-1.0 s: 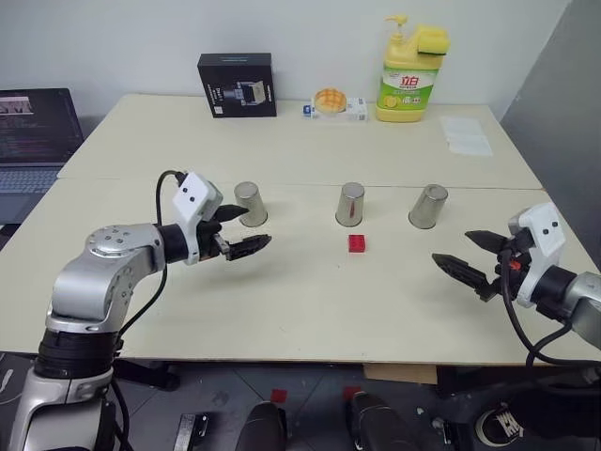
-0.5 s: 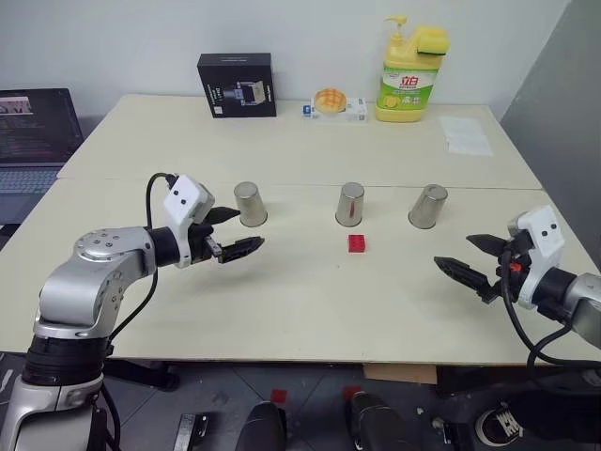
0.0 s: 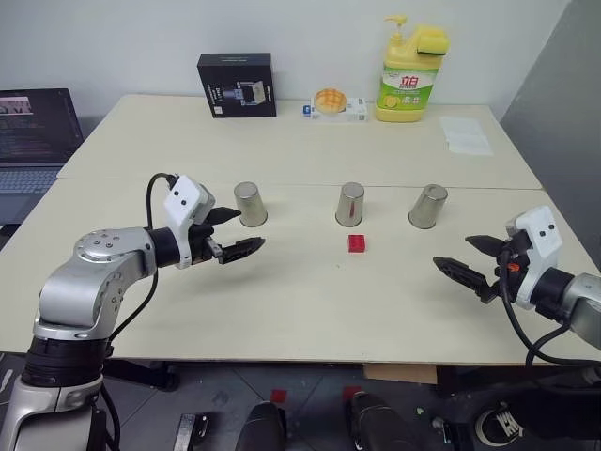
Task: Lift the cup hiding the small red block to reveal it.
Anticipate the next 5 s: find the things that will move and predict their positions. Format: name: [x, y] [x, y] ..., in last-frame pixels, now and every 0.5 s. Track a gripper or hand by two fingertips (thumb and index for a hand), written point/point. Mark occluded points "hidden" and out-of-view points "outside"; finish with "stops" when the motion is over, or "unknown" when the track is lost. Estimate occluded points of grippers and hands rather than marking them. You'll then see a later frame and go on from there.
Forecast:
steel cup: [251, 204] [251, 204] [251, 204] [251, 204] [251, 204] [290, 207] [321, 201] [332, 200] stops
steel cup: [350, 204] [350, 204] [350, 204] [354, 205] [364, 209] [291, 185] [257, 198] [256, 200] [259, 199] [255, 193] [225, 175]
small red block: [357, 243] [357, 243] [357, 243] [357, 243] hidden hidden hidden hidden hidden hidden [259, 207]
left gripper: [241, 212]/[266, 240] [239, 212]/[263, 239] [238, 211]/[262, 239] [237, 210]/[261, 238] [237, 207]/[260, 235] [231, 204]/[256, 232] [208, 212]/[239, 233] [219, 203]/[253, 215] [242, 190]/[276, 195] [243, 182]/[270, 182] [212, 161]/[241, 161]
right gripper: [465, 239]/[433, 258] [466, 239]/[433, 258] [466, 238]/[434, 257] [467, 238]/[434, 257] [467, 238]/[435, 257] [459, 239]/[427, 260] [414, 243]/[391, 274] [394, 233]/[373, 268] [396, 229]/[372, 263] [404, 222]/[378, 254] [406, 217]/[379, 249]
hand on the left: outside outside outside outside [260, 189]/[239, 199] [301, 192]/[275, 204] [355, 179]/[324, 198] outside outside outside outside
hand on the right: outside outside outside [387, 173]/[363, 170] [380, 212]/[352, 212] [305, 186]/[281, 173] [301, 181]/[279, 170] outside outside outside outside

